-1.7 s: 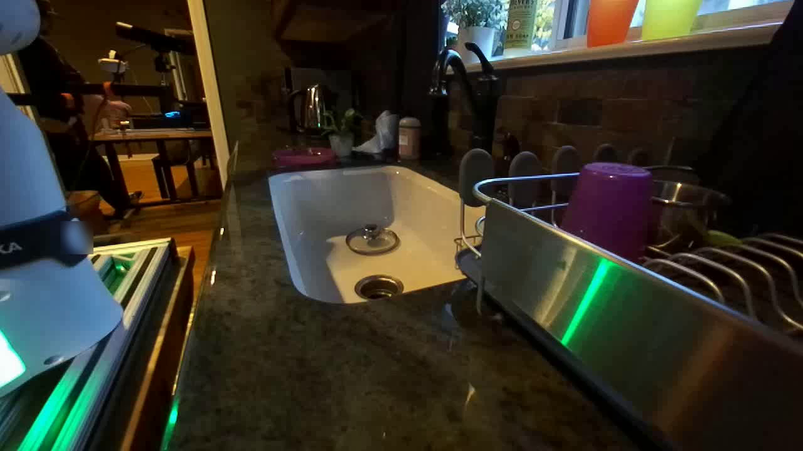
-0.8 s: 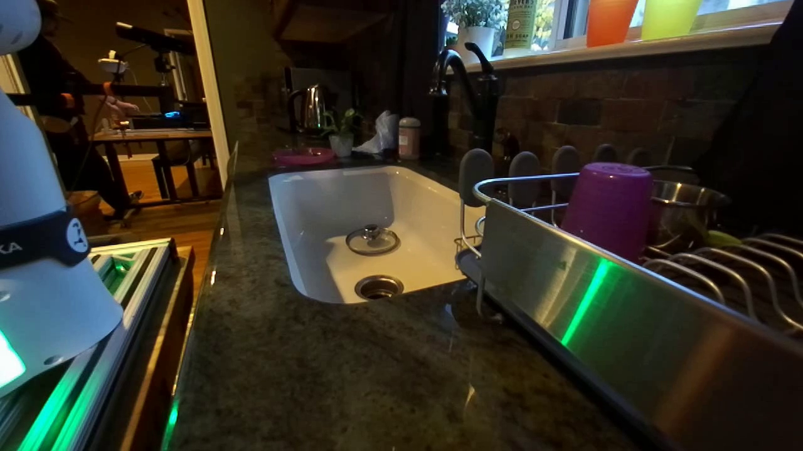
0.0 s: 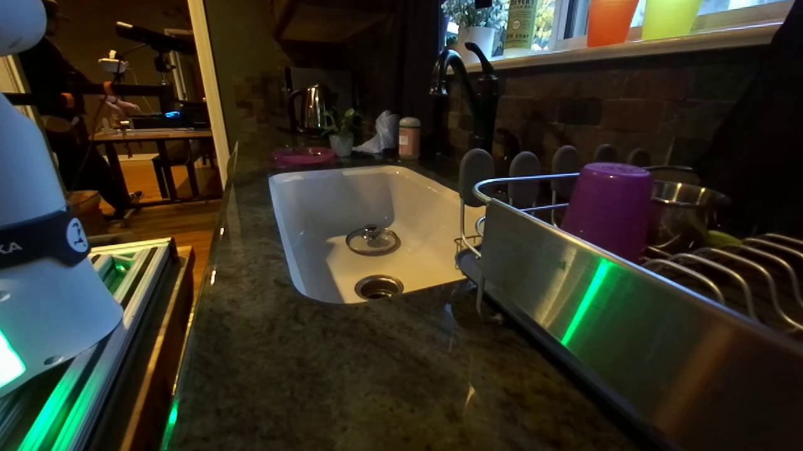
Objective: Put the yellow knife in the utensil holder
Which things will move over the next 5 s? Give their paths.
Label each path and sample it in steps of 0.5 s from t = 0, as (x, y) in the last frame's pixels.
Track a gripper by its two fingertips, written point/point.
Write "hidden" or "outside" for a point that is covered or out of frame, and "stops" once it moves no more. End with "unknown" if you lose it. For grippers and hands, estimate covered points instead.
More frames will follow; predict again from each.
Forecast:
black robot gripper: outside outside outside outside outside outside outside (531, 29)/(673, 22) (565, 88)/(734, 90) (600, 75)/(771, 74) (643, 109)/(798, 119)

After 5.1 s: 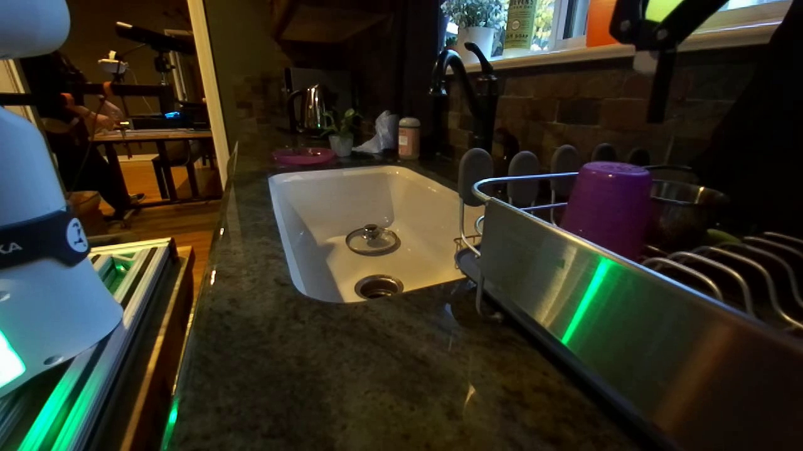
black robot gripper: (655, 121)/(802, 135) (707, 171)/(802, 187) (677, 210)/(794, 230) (684, 222)/(802, 243) (696, 245)/(781, 257) (703, 247)/(762, 256) (709, 246)/(744, 253) (724, 232)/(744, 237) outside outside outside

